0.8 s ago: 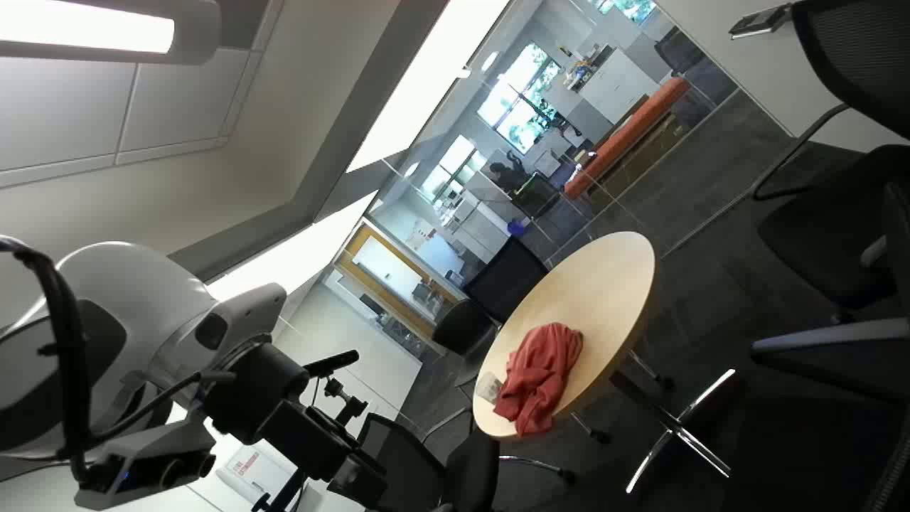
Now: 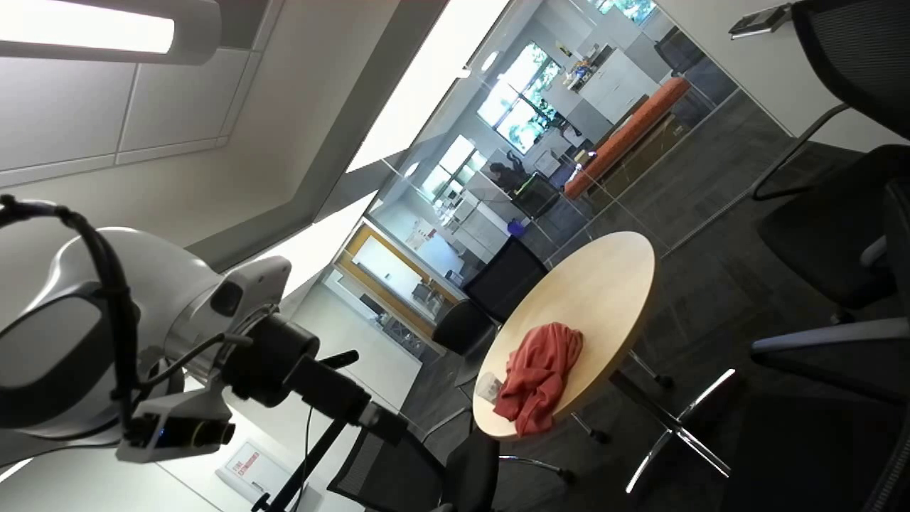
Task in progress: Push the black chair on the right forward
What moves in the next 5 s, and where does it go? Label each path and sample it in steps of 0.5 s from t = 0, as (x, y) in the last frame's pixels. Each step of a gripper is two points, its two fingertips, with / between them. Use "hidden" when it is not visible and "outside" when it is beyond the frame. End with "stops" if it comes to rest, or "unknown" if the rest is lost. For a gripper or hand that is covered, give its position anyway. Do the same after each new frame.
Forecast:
gripper: (403, 433)/(396, 435) (495, 327)/(469, 345) (638, 329)/(579, 340) (683, 362)/(611, 364) (714, 320)/(638, 330) (850, 266)/(740, 283) outside/(813, 318) outside/(822, 363) outside/(856, 395) outside outside/(899, 419)

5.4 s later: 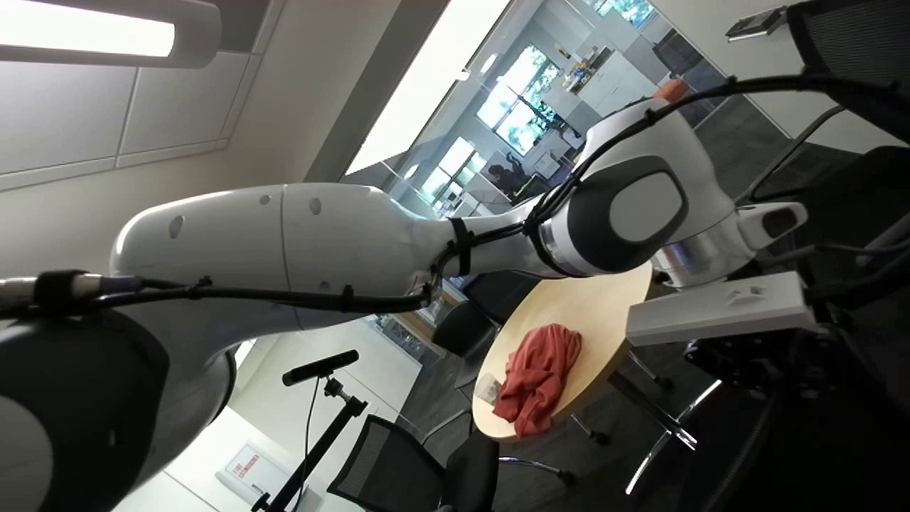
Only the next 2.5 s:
black mesh office chair: (810, 430) (759, 425) (713, 421) (705, 419) (698, 417) (692, 415)
gripper: (801, 417)/(793, 417) (700, 396)/(695, 397) (656, 386)/(652, 387) (640, 378)/(630, 381) (628, 346)/(590, 359) (578, 307)/(532, 330)

